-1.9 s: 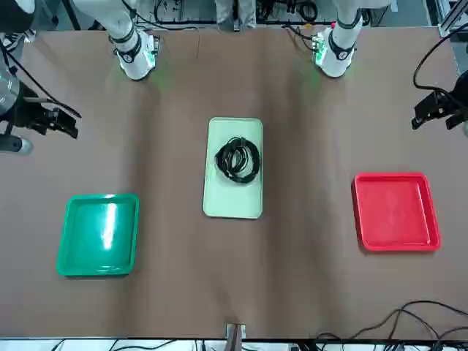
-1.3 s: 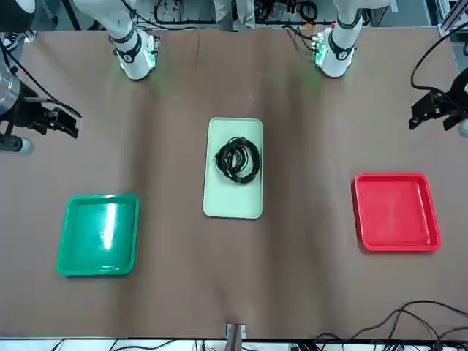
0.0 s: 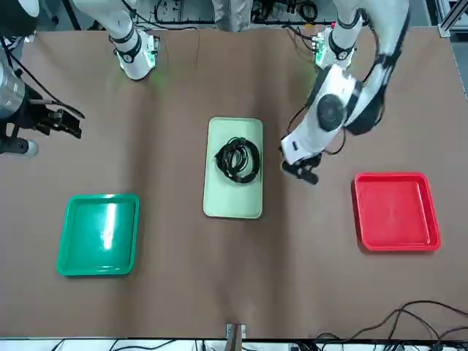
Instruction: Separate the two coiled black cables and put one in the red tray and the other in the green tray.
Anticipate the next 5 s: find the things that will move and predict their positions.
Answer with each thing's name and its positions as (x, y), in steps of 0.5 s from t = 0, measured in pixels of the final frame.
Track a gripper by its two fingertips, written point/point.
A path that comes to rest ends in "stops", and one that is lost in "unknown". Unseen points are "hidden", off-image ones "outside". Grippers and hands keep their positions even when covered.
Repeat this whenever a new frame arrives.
large black cable coil: (238, 160) (238, 160) (238, 160) (238, 160) (237, 160) (237, 160) (237, 160) (237, 160) (236, 164) (234, 168) (231, 153)
small black cable coil: (233, 157) (233, 157) (233, 157) (232, 157) (231, 157) (231, 157) (231, 157) (231, 157) (230, 160) (228, 164) (225, 150)
left gripper: (80, 131)/(80, 137) (81, 131)/(80, 138) (82, 132)/(80, 139) (82, 132)/(80, 140) (82, 132)/(80, 140) (82, 132)/(80, 140) (82, 132)/(80, 140) (90, 132)/(89, 140) (127, 127)/(128, 134) (145, 119)/(145, 126) (153, 121)/(149, 133)
right gripper: (281, 148)/(283, 162) (264, 159)/(266, 172) (247, 163)/(248, 176) (240, 163)/(240, 177) (237, 163)/(238, 177) (235, 163)/(237, 177) (233, 165)/(234, 176) (233, 170)/(235, 175) (233, 173)/(235, 178) (235, 171)/(237, 176) (235, 150)/(237, 155)

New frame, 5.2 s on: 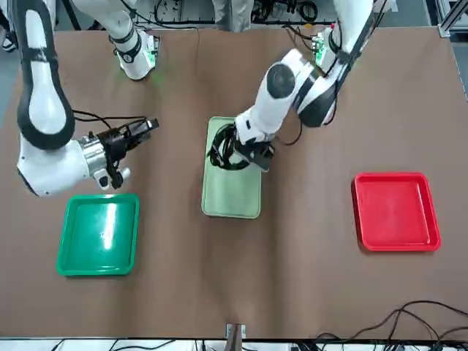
large black cable coil: (230, 148) (226, 126) (219, 114) (219, 114) (219, 114) (219, 114) (219, 114) (219, 113) (232, 121) (272, 147) (332, 173)
small black cable coil: (223, 145) (216, 123) (206, 113) (207, 113) (207, 113) (207, 113) (207, 114) (198, 117) (168, 130) (125, 166) (101, 209)
left gripper: (156, 121)/(150, 135) (166, 126)/(168, 143) (177, 121)/(183, 136) (177, 115)/(185, 129) (179, 110)/(188, 123) (185, 109)/(193, 123) (188, 112)/(193, 123) (181, 120)/(184, 125) (152, 131)/(154, 136) (108, 160)/(109, 165) (88, 197)/(88, 202)
right gripper: (235, 141)/(237, 147) (241, 116)/(242, 123) (238, 105)/(240, 112) (238, 105)/(240, 112) (238, 105)/(240, 112) (238, 105)/(240, 112) (238, 105)/(240, 112) (238, 105)/(240, 112) (251, 112)/(252, 119) (293, 135)/(294, 141) (354, 158)/(355, 164)

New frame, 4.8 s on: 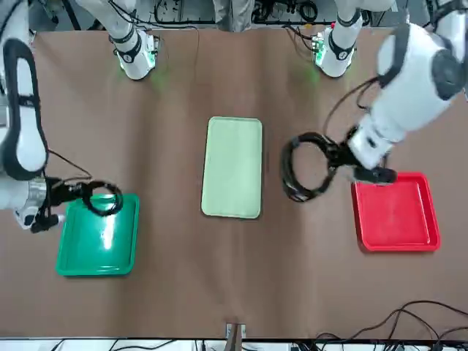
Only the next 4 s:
large black cable coil: (308, 167) (369, 181) (398, 187) (402, 203) (401, 216) stops
small black cable coil: (103, 198) (97, 225) (96, 231) (99, 232) stops
left gripper: (88, 187)/(89, 192) (86, 212)/(86, 217) (83, 221)/(83, 226) (84, 222)/(84, 228) (83, 218)/(82, 225) (69, 198)/(67, 205) (60, 173)/(58, 181) (53, 152)/(50, 159) (50, 141)/(47, 148)
right gripper: (328, 151)/(330, 157) (392, 167)/(393, 173) (419, 175)/(420, 181) (421, 186)/(422, 194) (420, 196)/(421, 205) (430, 190)/(429, 203) (415, 159)/(414, 173) (405, 128)/(405, 146) (404, 111)/(403, 131)

